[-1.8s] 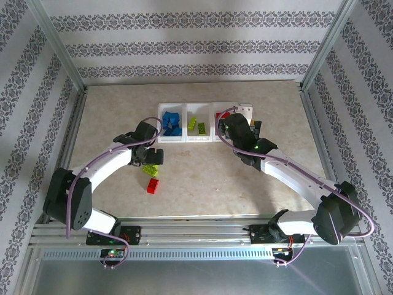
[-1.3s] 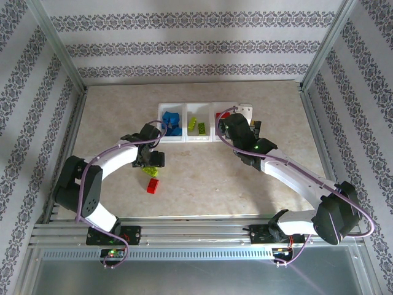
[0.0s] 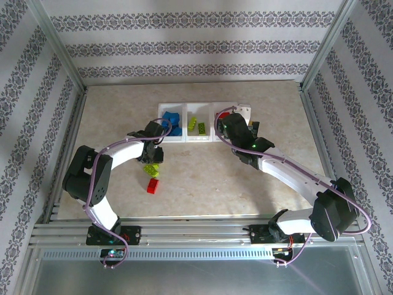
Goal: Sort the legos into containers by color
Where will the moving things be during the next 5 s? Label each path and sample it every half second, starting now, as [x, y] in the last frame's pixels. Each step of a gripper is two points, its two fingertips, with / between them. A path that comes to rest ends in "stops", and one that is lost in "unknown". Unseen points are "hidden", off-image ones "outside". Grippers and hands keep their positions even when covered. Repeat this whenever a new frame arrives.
lime green lego brick: [154, 164] [153, 159] [152, 154] [165, 143] [181, 130] [197, 117] [199, 118] stops
robot's left gripper: [152, 160]/[159, 160] [153, 158]/[158, 158] [153, 151]/[158, 151] [160, 137]/[165, 137] [188, 114]/[192, 115] [198, 112]/[202, 113] [200, 113]/[204, 114] [199, 114]/[205, 116] [196, 109]/[207, 112] [174, 105]/[196, 109] [143, 144]/[166, 146]
robot's right gripper: [224, 121]/[248, 123] [225, 122]/[248, 124] [226, 124]/[249, 127] [229, 127]/[252, 131] [232, 126]/[255, 132] stops

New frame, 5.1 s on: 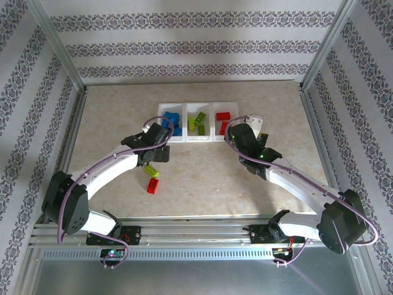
lime green lego brick: [150, 171] hidden hidden hidden [157, 171] [165, 156] [182, 134] [195, 122] [199, 122] [202, 122] [204, 121]
robot's left gripper: [141, 151]/[163, 153] [141, 169]/[160, 168] [145, 173]/[164, 172] [150, 169]/[165, 168] [155, 168]/[163, 168] [160, 159]/[166, 159] [181, 122]/[187, 122] [194, 115]/[200, 116] [197, 117]/[204, 118] [196, 116]/[205, 117] [178, 105]/[195, 107]
robot's right gripper: [233, 128]/[256, 134] [232, 129]/[255, 135] [232, 130]/[255, 135] [231, 130]/[254, 135] [232, 130]/[254, 135] [232, 130]/[254, 135] [233, 128]/[255, 134] [234, 129]/[257, 135] [234, 129]/[257, 135] [234, 129]/[257, 135] [218, 131]/[241, 132]

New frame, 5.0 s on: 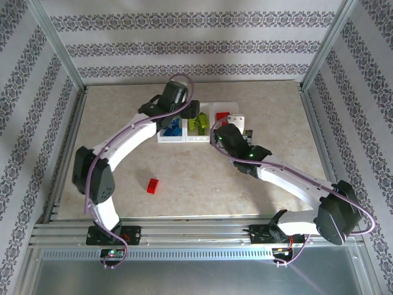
red lego brick: [152, 186] [152, 186] [154, 186] [156, 187] [158, 187] [160, 187] hidden hidden hidden [219, 121] [219, 121]
robot's left gripper: [177, 105]/[194, 107] [111, 132]/[131, 122] [87, 149]/[104, 134] [83, 153]/[99, 137] [84, 153]/[100, 137] [84, 152]/[100, 136] [85, 150]/[101, 135] [85, 149]/[101, 133] stops
robot's right gripper: [217, 131]/[241, 132] [167, 150]/[189, 141] [144, 176]/[161, 161] [145, 183]/[160, 168] [155, 189]/[168, 177] [160, 189]/[164, 185] [186, 147]/[192, 145] [217, 117]/[222, 116] [219, 114]/[224, 114] [218, 114]/[227, 113] [223, 111]/[237, 110]

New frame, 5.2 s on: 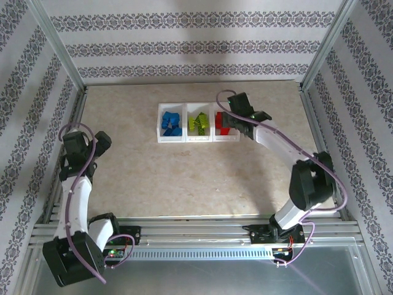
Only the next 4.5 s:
robot's left gripper: [86, 152]/[103, 137] [93, 151]/[114, 141] [110, 145]/[132, 144] [113, 145]/[135, 145] [114, 139]/[135, 139] [119, 136]/[139, 138] stops
robot's right gripper: [229, 118]/[250, 118] [255, 128]/[279, 133] [271, 136]/[294, 144] [276, 139]/[299, 147] [276, 138]/[299, 146] [278, 141]/[300, 149] [273, 138]/[294, 143] [266, 137]/[286, 141] [256, 134]/[276, 135] [254, 133]/[274, 133]

